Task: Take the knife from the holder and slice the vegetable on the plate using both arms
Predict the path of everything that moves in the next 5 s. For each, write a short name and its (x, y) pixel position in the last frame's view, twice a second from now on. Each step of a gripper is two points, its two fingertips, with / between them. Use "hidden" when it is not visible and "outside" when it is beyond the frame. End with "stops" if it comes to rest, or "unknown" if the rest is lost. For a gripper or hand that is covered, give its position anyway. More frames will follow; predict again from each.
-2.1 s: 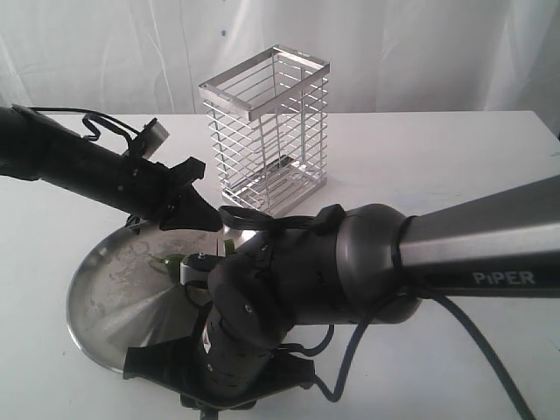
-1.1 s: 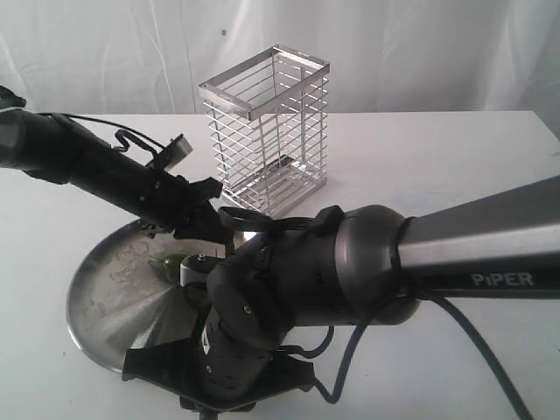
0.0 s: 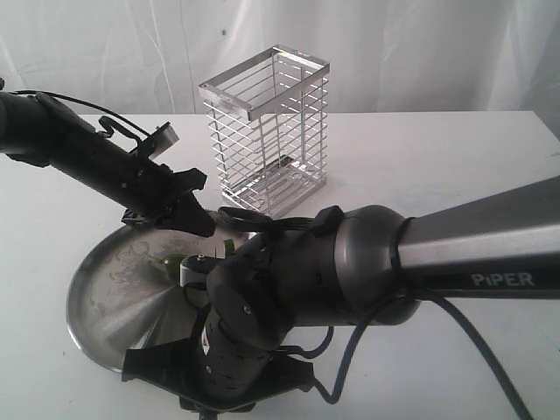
black knife: (213, 329) (213, 329) (213, 329) (213, 330) (213, 322) (212, 300) (211, 276) (196, 276) (198, 280) (197, 284) (197, 285)
small green cucumber: (184, 265) (184, 265) (182, 266) (182, 267) (169, 277) (150, 291) stops
robot's left gripper: (218, 232)/(220, 231) (219, 242)/(221, 241) (223, 251)/(225, 250) (224, 254)/(226, 253) (187, 204)/(189, 202) (192, 202)/(193, 201) (179, 136)/(181, 134) (156, 67)/(158, 66) (128, 116)/(130, 115) (102, 102)/(104, 101) (49, 141)/(52, 141)
robot's right gripper: (192, 403)/(212, 404) (192, 403)/(212, 404) (192, 403)/(212, 404) (194, 408)/(214, 408) outside (200, 363)/(219, 362) (208, 334)/(226, 332) (187, 326)/(204, 323) (194, 323)/(212, 320) (179, 294)/(215, 285) (214, 227)/(214, 227)

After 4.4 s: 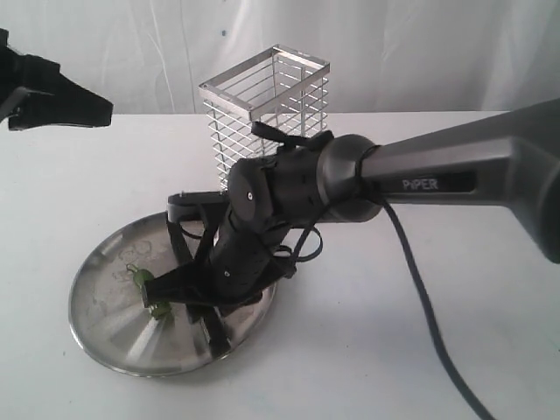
robot's left gripper: (109, 113)/(111, 112) (57, 118)/(60, 118) outside/(2, 203) (9, 227)/(13, 228) outside outside outside stops
robot's right gripper: (186, 319)/(217, 312) (204, 231)/(207, 230) (258, 207)/(258, 207) (262, 195)/(262, 195) (262, 195)/(262, 195) (262, 195)/(262, 195) (262, 195)/(262, 195) (262, 195)/(262, 195) (425, 150)/(425, 149) (547, 288)/(547, 288) (557, 325)/(557, 325)

